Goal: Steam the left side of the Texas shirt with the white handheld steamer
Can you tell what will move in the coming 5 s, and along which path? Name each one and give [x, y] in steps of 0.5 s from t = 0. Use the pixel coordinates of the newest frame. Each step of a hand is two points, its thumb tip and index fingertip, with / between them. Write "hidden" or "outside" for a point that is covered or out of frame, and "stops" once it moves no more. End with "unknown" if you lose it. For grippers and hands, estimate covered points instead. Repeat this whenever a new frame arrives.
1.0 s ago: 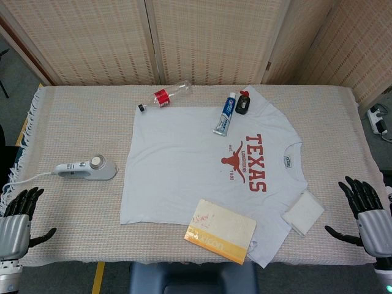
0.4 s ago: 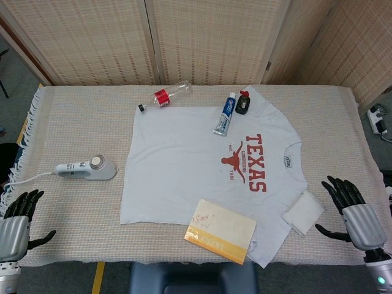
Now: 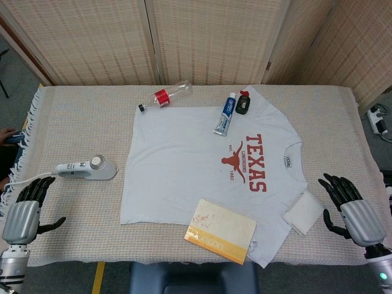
white handheld steamer: [89, 169] [89, 169] [89, 169] [89, 169] [90, 167] [107, 165] [141, 166] [156, 170] [146, 167] [117, 159] [145, 167]
left robot hand: [65, 218]/[55, 178] [85, 191]/[82, 157] [86, 177]/[84, 156] [82, 173]/[79, 160] [84, 172]/[81, 160] [100, 169]/[98, 156] [132, 169]/[132, 155] [148, 171]/[149, 158] [139, 169]/[141, 156] [111, 162]/[109, 150] [138, 169]/[139, 157]
right robot hand: [325, 209]/[318, 179] [336, 200]/[328, 169] [337, 201]/[331, 170] [335, 202]/[329, 171] [313, 204]/[304, 178] [277, 204]/[265, 186] [254, 204]/[240, 190] stops

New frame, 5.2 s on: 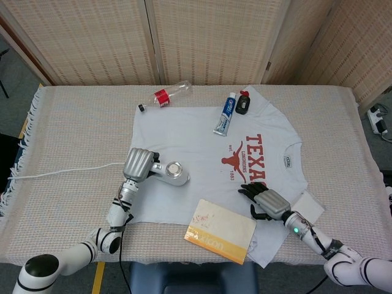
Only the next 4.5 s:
white handheld steamer: [162, 172] [153, 171] [118, 163] [126, 169] [156, 183] [146, 182] [110, 175] [90, 172] [88, 175] [85, 177]
left robot hand: [154, 173]/[157, 162] [146, 172]/[148, 161] [112, 166]/[111, 154] [119, 173]/[119, 160] [147, 184]/[152, 173] [139, 183]/[142, 171] [103, 178]/[102, 166] [84, 177]/[80, 164] [80, 182]/[73, 161] [70, 190]/[59, 153]
right robot hand: [252, 205]/[238, 190] [251, 205]/[237, 191] [250, 205]/[236, 191] [251, 205]/[237, 192] [252, 205]/[238, 191] [252, 204]/[238, 191] [254, 202]/[241, 185] [265, 204]/[259, 175] [282, 211]/[285, 169] [296, 209]/[303, 167]

